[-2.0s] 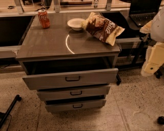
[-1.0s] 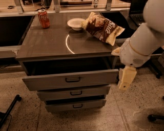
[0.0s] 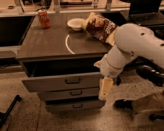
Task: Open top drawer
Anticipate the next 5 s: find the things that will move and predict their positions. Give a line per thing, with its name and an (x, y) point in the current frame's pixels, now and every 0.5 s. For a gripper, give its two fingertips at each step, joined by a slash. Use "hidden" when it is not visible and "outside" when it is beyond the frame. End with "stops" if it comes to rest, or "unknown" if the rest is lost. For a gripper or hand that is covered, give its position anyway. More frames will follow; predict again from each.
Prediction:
gray top drawer: (71, 75) (71, 76) (71, 76) (71, 77) (71, 80) (71, 82) (71, 85) stops
robot gripper with yellow fingers: (94, 65)/(102, 99) (90, 67)/(98, 99) (86, 69)/(93, 98) (83, 72)/(90, 97) (85, 77)/(90, 93) (87, 82)/(90, 92) (88, 85)/(91, 96) (88, 85)/(91, 96) stops

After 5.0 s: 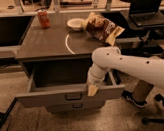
gray top drawer: (71, 84) (71, 84) (71, 84) (71, 84) (71, 84) (70, 82) (71, 80) stops
robot gripper with yellow fingers: (87, 85)/(90, 96) (87, 85)/(90, 96) (87, 85)/(90, 96) (87, 82)/(91, 107) (86, 82)/(90, 108) (83, 80)/(85, 96) (84, 82)/(85, 92) (84, 82)/(85, 92) (83, 81)/(85, 91) (83, 81)/(85, 91) (84, 83)/(85, 92)

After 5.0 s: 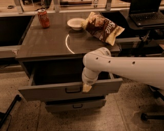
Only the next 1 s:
robot gripper with yellow fingers: (84, 83)/(85, 92) (84, 82)/(86, 97) (85, 79)/(90, 114)

